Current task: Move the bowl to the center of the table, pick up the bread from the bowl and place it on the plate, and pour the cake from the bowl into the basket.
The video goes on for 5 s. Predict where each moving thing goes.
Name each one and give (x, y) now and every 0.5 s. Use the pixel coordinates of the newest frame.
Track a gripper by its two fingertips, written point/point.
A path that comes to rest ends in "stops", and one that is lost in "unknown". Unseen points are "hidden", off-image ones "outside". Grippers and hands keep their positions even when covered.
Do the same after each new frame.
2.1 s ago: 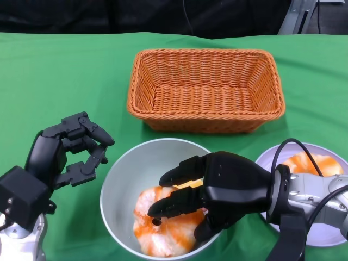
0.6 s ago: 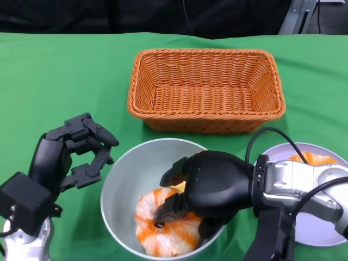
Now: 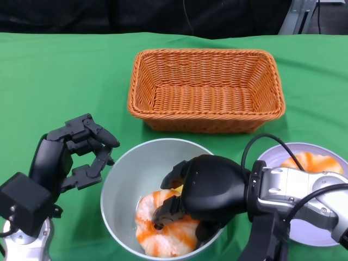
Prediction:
orange-striped ring bread: (170, 223) (166, 224) (167, 211) (168, 198) (170, 187) (184, 178) (240, 151) (291, 160) (308, 180) (303, 190) (288, 196)
left gripper: (109, 148)/(112, 163) (109, 148)/(113, 164) (108, 150)/(111, 165) (106, 151)/(110, 166) (105, 152)/(109, 167) (105, 151)/(108, 166) (103, 148)/(106, 163) (100, 147)/(103, 162) (94, 147)/(97, 162) stops
right gripper: (199, 238)/(156, 223) (190, 240)/(152, 225) (190, 230)/(159, 213) (190, 221)/(165, 200) (190, 212)/(171, 190) (203, 204)/(185, 180) (254, 180)/(243, 152) (300, 190)/(294, 159) (315, 208)/(309, 177) (310, 218)/(303, 187) (295, 223)/(283, 195)

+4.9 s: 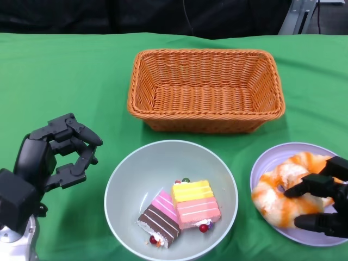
orange-striped ring bread: (289, 195) (284, 200) (284, 197) (277, 191) stops
left gripper: (92, 147)/(95, 162) (91, 149)/(95, 164) (89, 152)/(92, 167) (89, 152)/(92, 167) (89, 153)/(92, 168) (88, 155)/(91, 170) (87, 153)/(90, 165) (96, 154)/(100, 155) (95, 198)/(122, 151) (86, 226)/(127, 173) (109, 230)/(145, 202)
right gripper: (296, 222)/(285, 194) (291, 226)/(278, 199) (292, 223)/(277, 191) (295, 216)/(282, 169) (291, 211)/(282, 160) (291, 178)/(291, 130) (301, 163)/(289, 151) (312, 155)/(297, 168) (314, 152)/(299, 174) (314, 152)/(298, 174) (310, 153)/(294, 175)

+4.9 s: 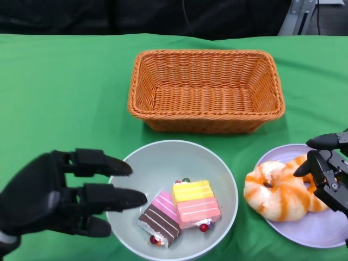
pale green bowl: (171, 201) (171, 201) (171, 201) (171, 201) (170, 200) (170, 200) (169, 200) (169, 191) (169, 178) (170, 162) (177, 131)
yellow and pink cake slice: (196, 204) (196, 204) (196, 204) (196, 204) (195, 203) (194, 202) (194, 202) (191, 194) (189, 180) (190, 164) (203, 132)
brown and pink cake slice: (162, 219) (162, 219) (162, 219) (162, 219) (162, 219) (163, 218) (162, 217) (161, 210) (162, 198) (165, 184) (175, 156)
left gripper: (109, 229)/(145, 200) (109, 233)/(143, 213) (109, 238)/(141, 227) (110, 243)/(144, 236) (117, 248)/(156, 238) (124, 248)/(162, 238) (126, 247)/(159, 238) (129, 239)/(155, 229) (133, 226)/(151, 214) (138, 213)/(151, 200) (147, 188)/(154, 174)
right gripper: (310, 153)/(295, 175) (308, 153)/(293, 175) (306, 153)/(292, 175) (304, 154)/(290, 175) (302, 155)/(288, 176) (303, 155)/(289, 176) (303, 157)/(289, 177) (303, 158)/(289, 177) (302, 158)/(288, 177) (300, 159)/(286, 179) (295, 161)/(283, 182)

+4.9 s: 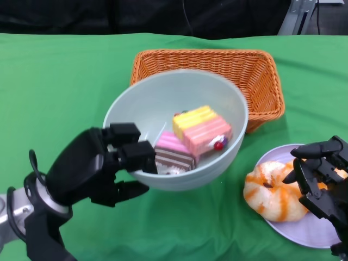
pale green bowl: (176, 130) (181, 134) (195, 98) (211, 65) (227, 44) (243, 26) (257, 19) (256, 18) (241, 21) (223, 23) (224, 18)
yellow and pink cake slice: (202, 130) (207, 136) (223, 100) (237, 72) hidden hidden hidden hidden hidden (203, 102) (203, 102)
brown and pink cake slice: (174, 156) (177, 158) (191, 126) (202, 100) hidden hidden hidden hidden hidden (209, 97) (206, 90)
left gripper: (147, 188)/(154, 173) (146, 191)/(154, 177) (162, 160)/(167, 140) (179, 131)/(181, 103) (201, 106)/(200, 64) (221, 85)/(217, 31) (241, 69)/(225, 15) (242, 50)/(211, 7) (228, 38)/(194, 11) (212, 27)/(178, 17) (212, 33)/(180, 14)
right gripper: (296, 161)/(284, 182) (292, 162)/(279, 182) (283, 167)/(271, 188) (273, 173)/(264, 194) (263, 179)/(258, 200) (255, 184)/(253, 204) (252, 187)/(251, 207) (250, 188)/(249, 209) stops

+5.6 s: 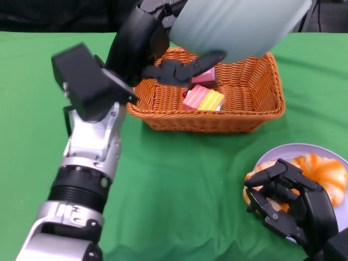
pale green bowl: (240, 4) (221, 34) (175, 71) (147, 111) (136, 160) (138, 197) (145, 194) (157, 186) (153, 182) (150, 177) (160, 177)
left gripper: (224, 54)/(197, 4) (185, 99)/(181, 54) (150, 136)/(155, 115) (124, 176)/(135, 168) (107, 219)/(121, 219) (101, 248)/(113, 247) (110, 244)/(121, 244) (123, 235)/(136, 239) (126, 244)/(148, 214) (128, 253)/(160, 189) (119, 217)/(156, 186)
right gripper: (249, 189)/(249, 210) (250, 189)/(250, 210) (251, 188)/(251, 209) (255, 187)/(254, 208) (256, 186)/(256, 207) (256, 184)/(254, 205) (252, 185)/(251, 207) stops

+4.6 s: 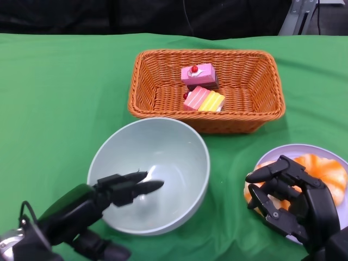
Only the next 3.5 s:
pale green bowl: (149, 176) (163, 177) (159, 178) (153, 180) (165, 177) stops
left gripper: (129, 254)/(162, 184) (117, 207)/(155, 187) (132, 187)/(141, 204) (143, 183)/(146, 208) (141, 166)/(148, 188) (153, 159)/(157, 183) (154, 159)/(158, 183) (154, 162)/(158, 187)
right gripper: (250, 186)/(249, 208) (251, 186)/(249, 208) (252, 187)/(250, 208) (250, 189)/(250, 209) (246, 186)/(245, 204) (240, 183)/(239, 202) (239, 184)/(237, 202) (239, 181)/(237, 200)

